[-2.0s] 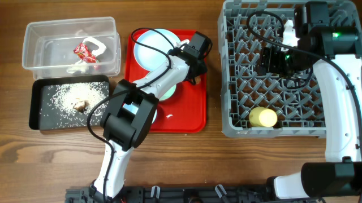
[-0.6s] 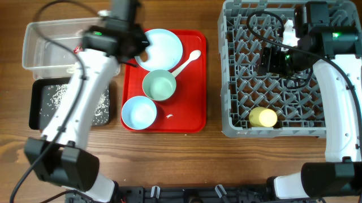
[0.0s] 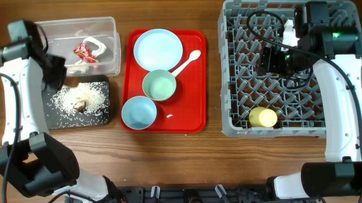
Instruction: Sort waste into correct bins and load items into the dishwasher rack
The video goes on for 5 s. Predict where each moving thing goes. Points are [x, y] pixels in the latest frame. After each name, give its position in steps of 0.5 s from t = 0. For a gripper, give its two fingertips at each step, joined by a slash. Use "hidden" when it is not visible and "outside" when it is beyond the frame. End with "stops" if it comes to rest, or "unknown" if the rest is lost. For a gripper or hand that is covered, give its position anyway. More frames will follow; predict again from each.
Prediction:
orange carrot: [63, 78] [69, 93] [74, 100] [75, 101] [75, 101] [75, 101] [75, 101] hidden [75, 101] stops
brown food scrap: [80, 105] [81, 107] [83, 112] [88, 116] hidden hidden hidden [89, 117] stops
green bowl: [159, 85] [159, 85] [159, 85] [159, 85] [159, 85] [159, 85] [159, 85] [158, 84] [202, 33] hidden [249, 14]
robot's left gripper: [62, 84]/[63, 80] [72, 102]/[72, 99] [72, 110]/[77, 92] [56, 87]/[70, 68] [97, 82]/[117, 74] [118, 85]/[139, 81] [113, 86]/[136, 80] [97, 82]/[124, 73] [89, 83]/[115, 72] stops
robot's right gripper: [256, 69]/[281, 73] [256, 69]/[281, 73] [256, 67]/[281, 73] [255, 64]/[279, 70] [226, 59]/[249, 60] [175, 67]/[192, 67] [171, 86]/[180, 87] [174, 85]/[174, 85] [224, 35]/[224, 35] [275, 3]/[275, 3] [267, 9]/[267, 9]

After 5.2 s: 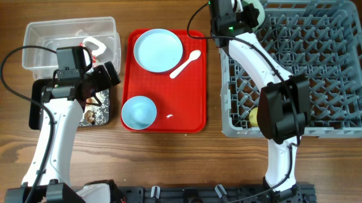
green bowl: [249, 14] [243, 29] [239, 39] stops
light blue bowl: [139, 112] [139, 112] [139, 112] [139, 112] [139, 112] [139, 109] [170, 70] [262, 45] [261, 56] [259, 57] [257, 58]
robot's right gripper: [257, 11]/[257, 11] [237, 27]/[250, 17] [223, 32]/[245, 17] [168, 47]/[191, 39] [150, 104]/[164, 104] [155, 110]/[155, 110] [192, 69]/[192, 69] [293, 54]/[293, 54] [270, 51]/[271, 50] [267, 51]/[267, 51] [275, 50]/[275, 50]

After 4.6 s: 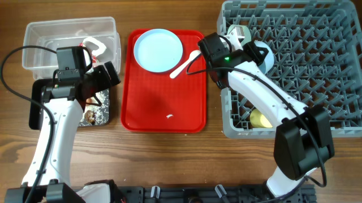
light blue bowl: [259, 58] [256, 58] [254, 59] hidden hidden hidden hidden hidden [242, 72] hidden [242, 72]
light blue plate: [158, 50] [158, 50] [158, 50] [158, 50] [158, 50] [158, 51] [156, 55] [153, 59] [163, 45] [205, 32] [257, 40]
robot's right gripper: [266, 51]/[267, 51] [273, 51]/[273, 51] [261, 59]/[264, 56] [240, 74]/[257, 54] [205, 50]/[233, 33] [165, 37]/[185, 37] [171, 60]/[183, 63] [176, 63]/[176, 63] [186, 52]/[187, 52] [264, 11]/[264, 11] [314, 23]/[315, 23]

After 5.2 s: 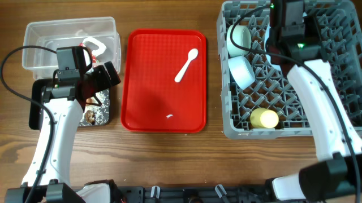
light blue plate: [278, 43] [271, 52] stops
robot's right gripper: [310, 26]/[310, 26] [280, 37]/[306, 24] [231, 24]/[264, 19] [179, 39]/[197, 43] [188, 44]/[202, 52] [191, 49]/[203, 56] [190, 52]/[200, 58] [190, 50]/[198, 56] [191, 51]/[197, 55] [191, 51]/[194, 53] [189, 53]/[189, 53]

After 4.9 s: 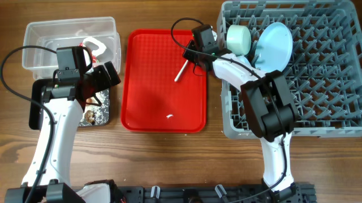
white spoon: [186, 65] [191, 71] [270, 66] [272, 90] [270, 97] stops
robot's right gripper: [189, 52]/[190, 52] [194, 54]/[194, 55] [289, 53]/[289, 53] [291, 82]/[291, 83] [287, 72]/[294, 88] [276, 75]/[300, 92] [274, 96]/[302, 108] [276, 88]/[307, 91] [256, 104]/[286, 100] [254, 104]/[282, 102] [254, 104]/[282, 102]

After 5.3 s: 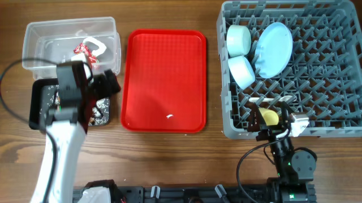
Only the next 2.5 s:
robot's left gripper: [87, 87]/[114, 77] [89, 106]/[116, 101] [93, 109]/[121, 106] stops

